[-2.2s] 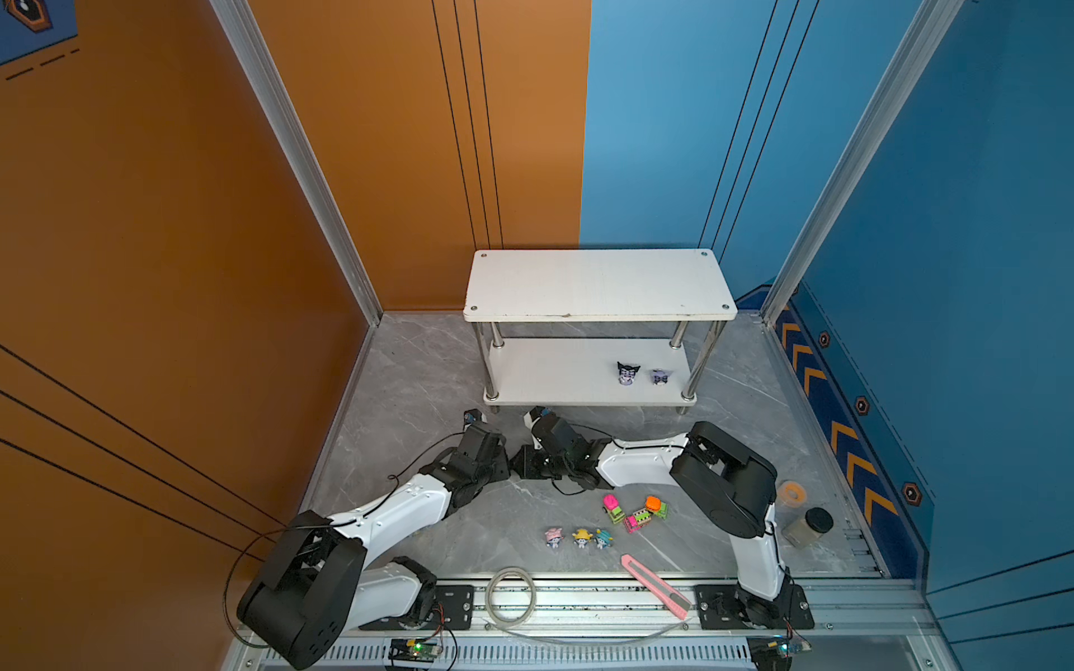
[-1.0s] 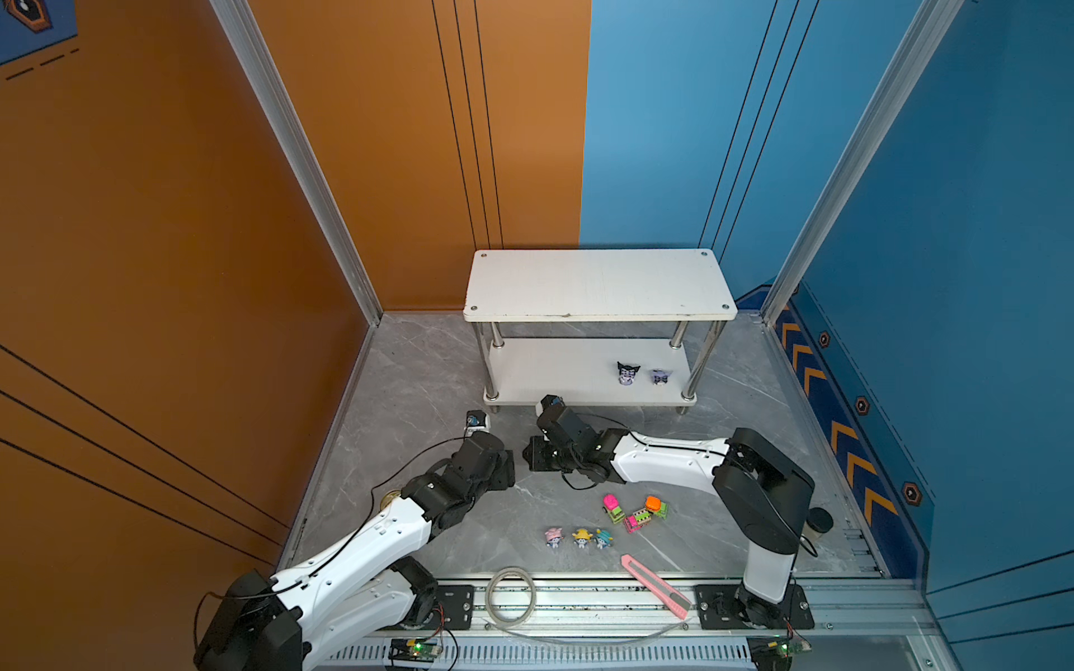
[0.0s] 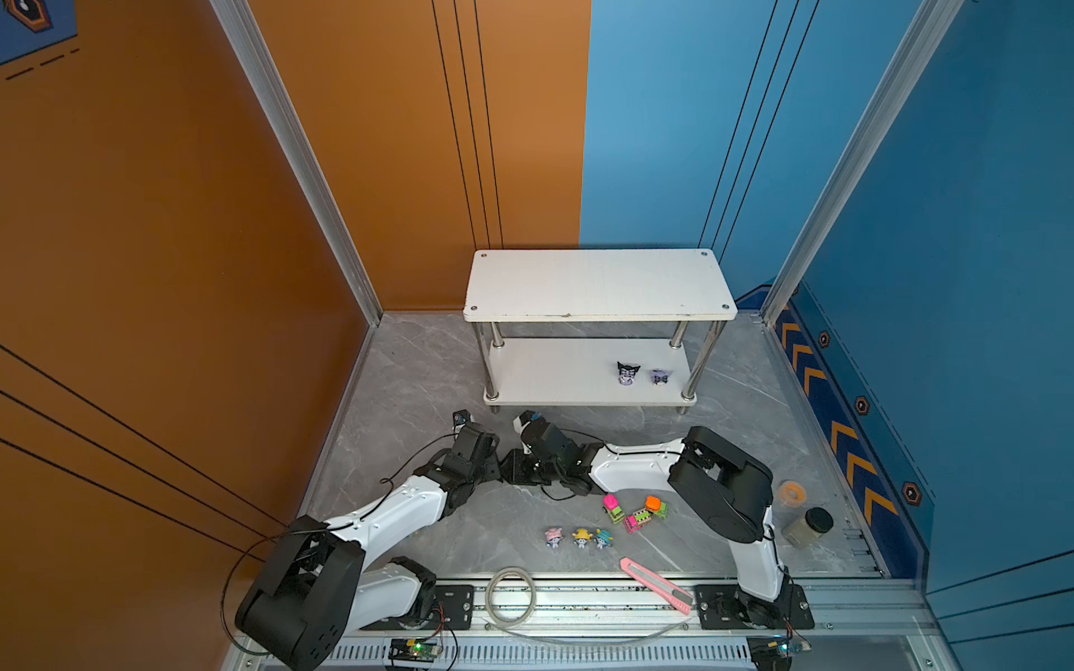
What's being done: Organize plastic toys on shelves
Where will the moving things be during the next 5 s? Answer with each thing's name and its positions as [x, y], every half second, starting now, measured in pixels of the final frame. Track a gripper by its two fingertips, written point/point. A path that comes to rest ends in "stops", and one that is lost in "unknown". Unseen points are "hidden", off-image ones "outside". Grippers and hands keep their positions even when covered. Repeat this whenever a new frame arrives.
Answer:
black and purple figurine: hidden hidden hidden [520, 453] [536, 450] [557, 448] [572, 445] [574, 443] hidden hidden hidden
robot's left gripper: [477, 459]/[490, 456] [478, 458]/[491, 455] [479, 458]/[491, 454] [459, 448]/[496, 438] [485, 465]/[527, 472] [526, 470]/[562, 497] [547, 458]/[581, 489] [549, 454]/[584, 486] [504, 442]/[548, 462] [506, 447]/[549, 467] [509, 450]/[551, 471]
robot's right gripper: [496, 470]/[504, 470] [495, 475]/[502, 476] [499, 480]/[500, 480] [513, 471]/[513, 471] [550, 467]/[551, 467] [572, 464]/[573, 464] [581, 459]/[582, 459] [586, 451]/[587, 451] [606, 464]/[607, 464] [607, 476]/[608, 475] [599, 472]/[605, 470]

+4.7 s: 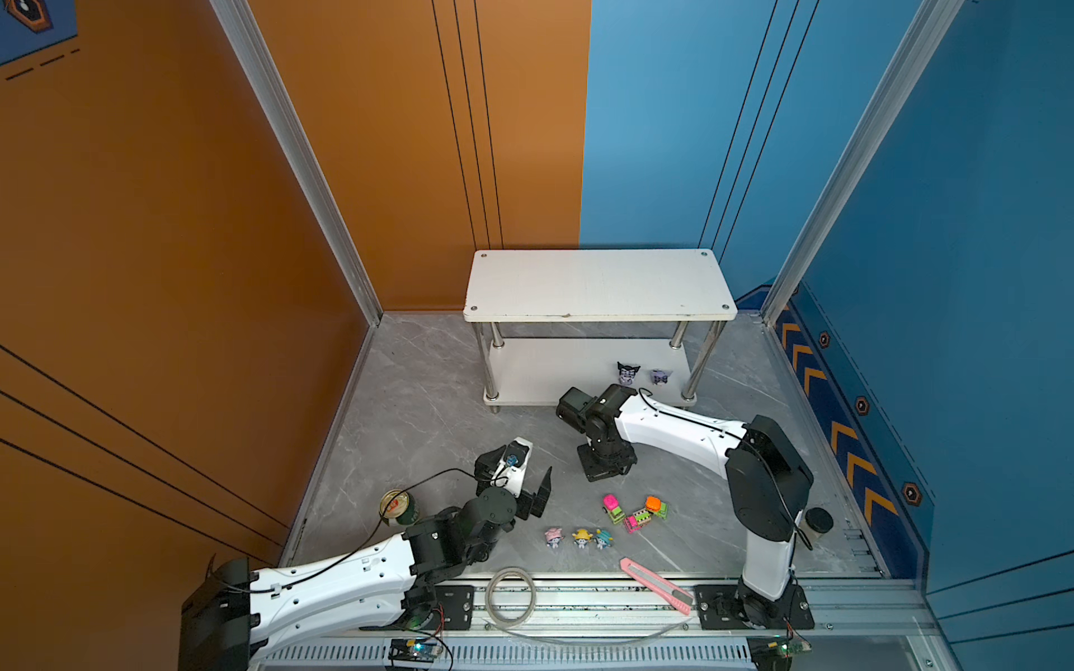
robot's left gripper: [507, 448]/[549, 468] [510, 450]/[551, 471] [518, 455]/[550, 472] [556, 453]/[577, 465] [577, 451]/[590, 457] [577, 442]/[590, 447] [570, 429]/[583, 433] [552, 435]/[569, 441] [542, 437]/[559, 442] stops
robot's right gripper: [604, 475]/[606, 475] [597, 473]/[605, 471] [601, 462]/[604, 461] [623, 470]/[624, 470] [609, 471]/[610, 471] [590, 482]/[591, 482] [577, 484]/[578, 484] [580, 473]/[622, 469] [573, 475]/[608, 467] [572, 468]/[592, 463] [576, 461]/[589, 459]

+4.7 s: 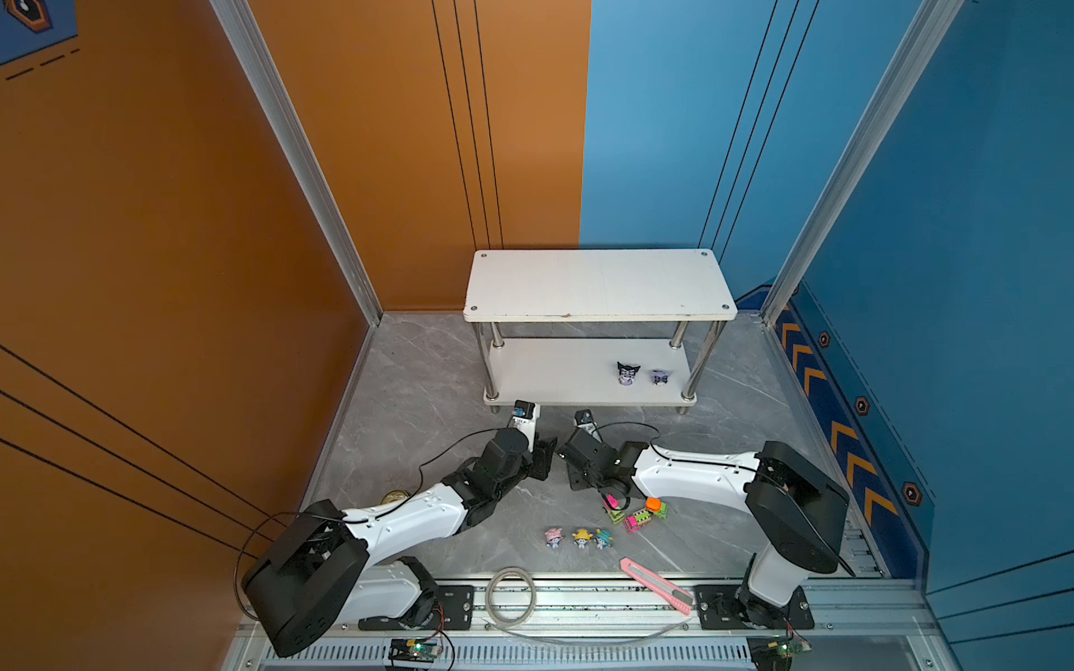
robot's left gripper: [539, 435]/[556, 440] [533, 432]/[550, 437] [531, 433]/[548, 437] [529, 432]/[546, 436] [528, 438]/[545, 441] [528, 440]/[545, 444] [528, 440]/[545, 444] [528, 439]/[545, 443] [526, 432]/[544, 436] [516, 444]/[537, 449] [477, 454]/[500, 455]
robot's right gripper: [574, 465]/[590, 462] [574, 456]/[586, 454] [574, 439]/[586, 437] [586, 405]/[598, 403] [587, 383]/[599, 382] [587, 378]/[598, 377] [585, 376]/[597, 375] [583, 380]/[600, 379] [579, 391]/[603, 390] [624, 452]/[657, 450] [608, 510]/[635, 500]

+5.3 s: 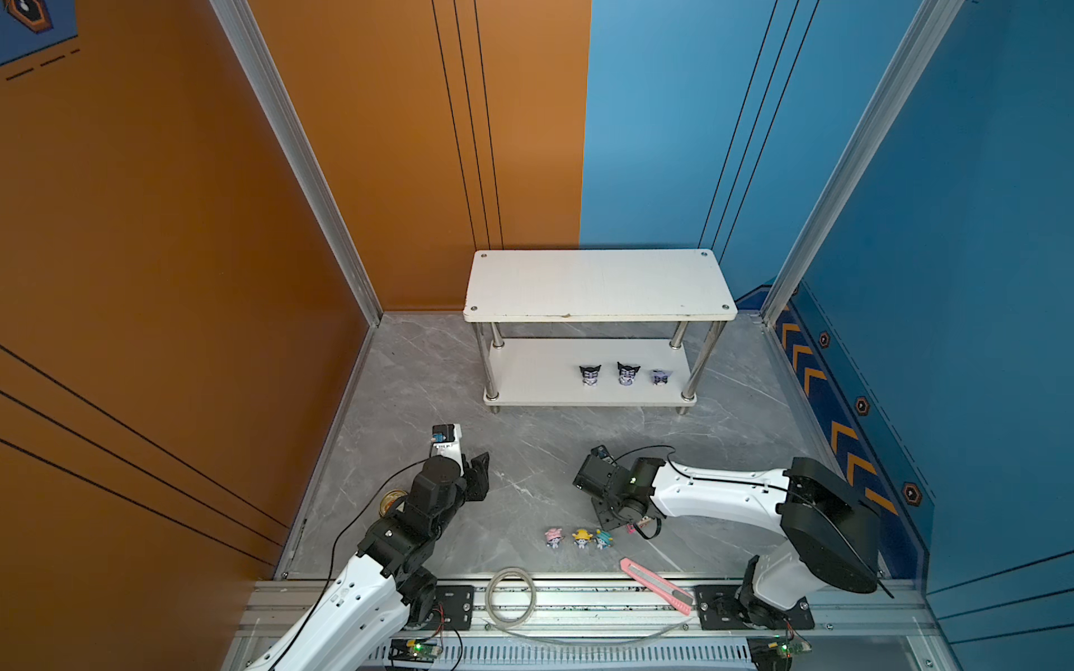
robot's left gripper: [465, 457]/[488, 456] [467, 458]/[489, 457] [466, 459]/[488, 458] [469, 458]/[490, 457] [471, 457]/[493, 456] [471, 456]/[493, 455] [482, 451]/[502, 450] stops
robot's right gripper: [605, 513]/[623, 505] [590, 498]/[601, 493] [538, 444]/[549, 440] [526, 417]/[537, 415] [520, 408]/[531, 406] [515, 404]/[526, 402] [513, 390]/[523, 389] [510, 387]/[521, 386] [509, 381]/[520, 380] stops

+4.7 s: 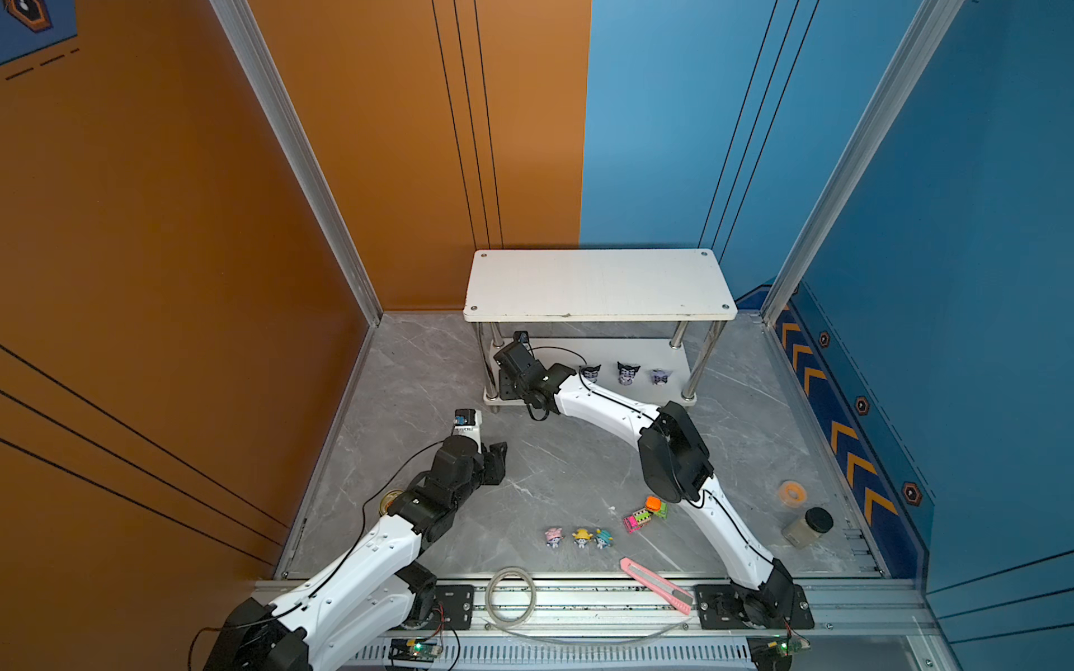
pink toy truck with green ladder: [638, 518] [638, 518] [638, 518] [638, 518] [638, 518] hidden [626, 527] hidden hidden hidden [604, 522]
robot's left gripper: [484, 446]/[506, 445] [483, 443]/[505, 443] [481, 443]/[502, 443] [477, 447]/[497, 447] [515, 462]/[534, 466] [513, 457]/[532, 461] [511, 457]/[532, 461] stops
robot's right gripper: [503, 380]/[524, 378] [504, 388]/[528, 386] [511, 396]/[531, 394] [543, 424]/[552, 423] [623, 482]/[653, 482] [633, 520]/[666, 526] [615, 514]/[644, 522] [600, 512]/[636, 516] [610, 534]/[641, 541] [597, 521]/[615, 526] [593, 500]/[604, 500]

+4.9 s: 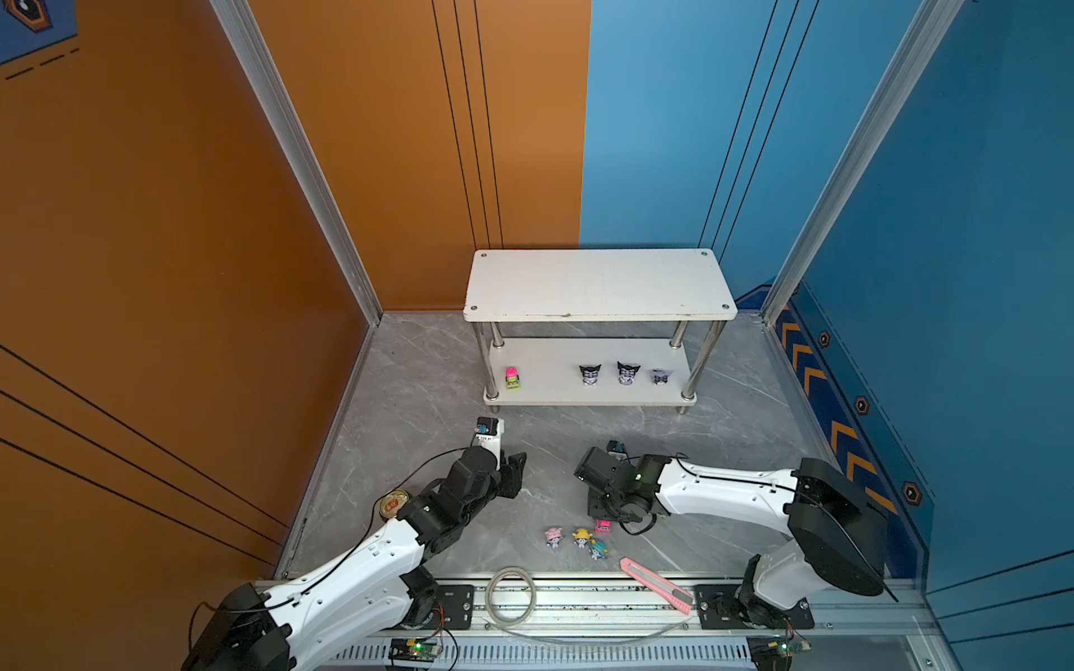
robot's left gripper: [504, 453]/[525, 456] [501, 449]/[522, 452] [499, 449]/[520, 452] [488, 449]/[509, 450] [472, 451]/[494, 451] stops
robot's right gripper: [596, 507]/[607, 508] [575, 480]/[586, 477] [577, 491]/[596, 484] [574, 473]/[583, 471] [545, 423]/[553, 421] [539, 398]/[548, 396] [534, 386]/[543, 384] [532, 384]/[540, 382] [529, 381]/[538, 379] [534, 375]/[546, 373] [535, 376]/[548, 375]

